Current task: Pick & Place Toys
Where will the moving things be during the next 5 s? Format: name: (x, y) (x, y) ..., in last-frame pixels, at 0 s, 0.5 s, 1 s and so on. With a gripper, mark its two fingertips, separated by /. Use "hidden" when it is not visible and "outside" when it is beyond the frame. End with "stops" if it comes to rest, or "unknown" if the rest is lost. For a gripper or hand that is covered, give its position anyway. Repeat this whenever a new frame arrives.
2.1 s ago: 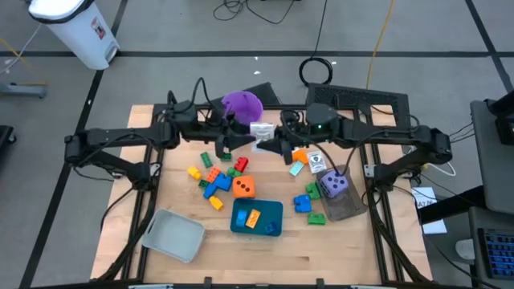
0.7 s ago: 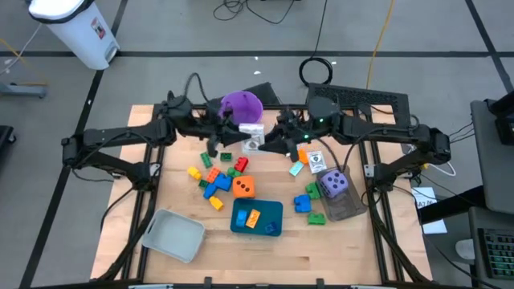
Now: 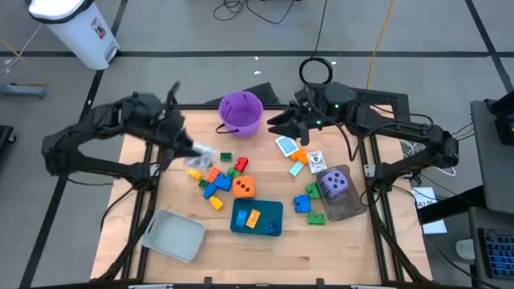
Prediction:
white card box: (201, 156) (179, 188) (169, 212) (155, 223) (154, 225) (156, 226) (159, 227) stops
robot's left gripper: (201, 152)/(200, 155) (182, 184)/(182, 188) (173, 209)/(175, 212) (154, 216)/(157, 218) (155, 217)/(159, 219) (160, 222)/(163, 224) (160, 222)/(163, 224) (158, 221)/(165, 225) (162, 222)/(168, 226) (174, 180)/(180, 184) (164, 161)/(170, 165)
robot's right gripper: (269, 130)/(267, 123) (264, 139)/(265, 134) (266, 153)/(267, 148) (269, 168)/(268, 164) (268, 166)/(267, 161) (268, 165)/(267, 161) (267, 165)/(267, 162) (267, 165)/(267, 162) (267, 165)/(267, 162) (265, 155)/(264, 152) (265, 155)/(264, 152)

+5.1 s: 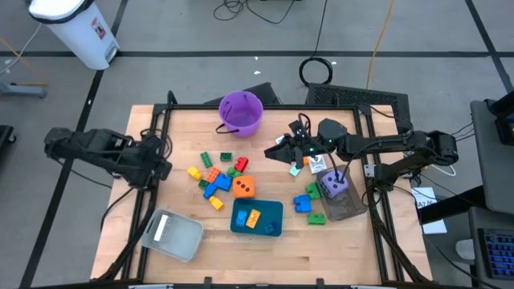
yellow toy block: (194, 173) (194, 173) (194, 173) (195, 173) (196, 174) (197, 176) (206, 165) (217, 151) (230, 144) (245, 150) (261, 156)
robot's left gripper: (165, 161)/(170, 165) (181, 167)/(185, 170) (187, 164)/(191, 167) (189, 168)/(193, 170) (191, 171)/(195, 173) (194, 175)/(198, 177) (198, 179)/(198, 179) (209, 161)/(209, 161) (228, 138)/(228, 138) (251, 154)/(251, 154) (257, 154)/(257, 154)
robot's right gripper: (265, 155)/(264, 152) (265, 155)/(264, 152) (265, 155)/(264, 153) (265, 155)/(264, 153) (265, 155)/(264, 153) (265, 156)/(264, 153) (265, 156)/(264, 153) (265, 154)/(264, 151) (261, 148)/(261, 142) (261, 154)/(262, 145) (259, 168)/(261, 150)

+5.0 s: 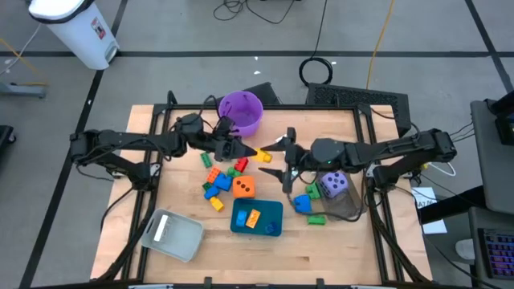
yellow toy block: (261, 156) (263, 152) (265, 149) (271, 143) (277, 163) (271, 206) (263, 202) (262, 212) (268, 213) stops
robot's left gripper: (257, 154)/(257, 154) (257, 154)/(257, 154) (257, 153)/(256, 153) (254, 148)/(249, 150) (234, 128)/(224, 131) (221, 118)/(210, 122) (220, 116)/(210, 120) (222, 113)/(212, 118) (223, 115)/(213, 120) (217, 118)/(205, 123) (190, 127)/(176, 134)
robot's right gripper: (259, 168)/(261, 150) (253, 162)/(257, 146) (254, 157)/(256, 149) (263, 141)/(266, 132) (276, 171)/(275, 162) (266, 213)/(264, 206) (261, 211)/(259, 204) (263, 219)/(261, 212) (262, 219)/(259, 208) (257, 198)/(255, 187) (256, 166)/(254, 153)

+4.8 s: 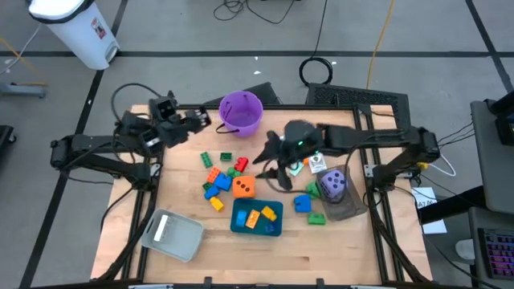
robot's left gripper: (200, 122)/(187, 128) (196, 137)/(183, 144) (229, 155)/(228, 162) (227, 162)/(228, 170) (209, 171)/(213, 176) (199, 161)/(206, 163) (199, 162)/(207, 163) (198, 158)/(206, 159) (204, 160)/(207, 167) (198, 153)/(206, 154) (200, 156)/(209, 155)
robot's right gripper: (255, 177)/(253, 164) (257, 162)/(254, 148) (257, 163)/(254, 149) (257, 163)/(254, 148) (257, 163)/(254, 148) (256, 161)/(253, 147) (255, 159)/(252, 145) (255, 162)/(253, 150) (255, 164)/(253, 153) stops

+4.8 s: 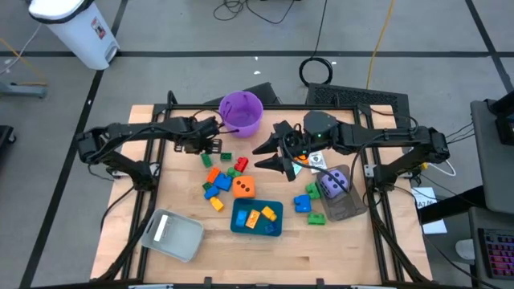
long green toy brick: (206, 160) (207, 160) (207, 160) (208, 160) hidden hidden (239, 150) (239, 150) (239, 149) (242, 149) (246, 150)
robot's left gripper: (200, 152)/(208, 152) (198, 157)/(210, 156) (200, 163)/(213, 161) (203, 166)/(212, 165) (194, 158)/(201, 160) (219, 140)/(220, 142) (242, 153)/(241, 157) (244, 156)/(243, 161) (244, 154)/(243, 159) (250, 159)/(249, 163) (252, 159)/(251, 163)
robot's right gripper: (255, 164)/(253, 154) (256, 169)/(254, 158) (257, 173)/(254, 162) (258, 174)/(255, 164) (257, 173)/(254, 161) (250, 156)/(248, 146) (241, 142)/(241, 134) (241, 141)/(241, 134) (243, 150)/(242, 144) stops

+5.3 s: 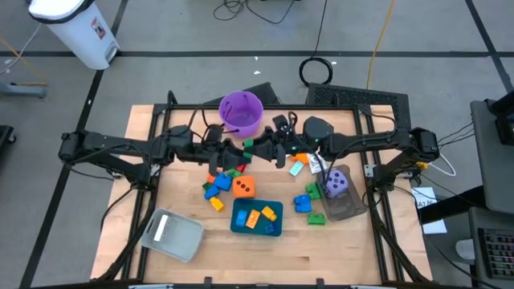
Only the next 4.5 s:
long green toy brick: (248, 150) (259, 161) (271, 194) (272, 212) (268, 219) (264, 221) (261, 222) stops
robot's left gripper: (253, 156)/(250, 161) (243, 149)/(236, 154) (223, 150)/(224, 156) (218, 151)/(223, 158) (219, 152)/(226, 160) (222, 152)/(228, 165) (222, 150)/(225, 163) (227, 147)/(229, 160) (223, 149)/(224, 162) (222, 152)/(224, 165)
robot's right gripper: (244, 148)/(243, 144) (257, 155)/(253, 150) (269, 200)/(267, 192) (271, 221)/(269, 213) (266, 226)/(264, 218) (262, 223)/(261, 214) (262, 225)/(260, 213) (255, 211)/(252, 199) (255, 195)/(253, 183) (254, 195)/(252, 183)

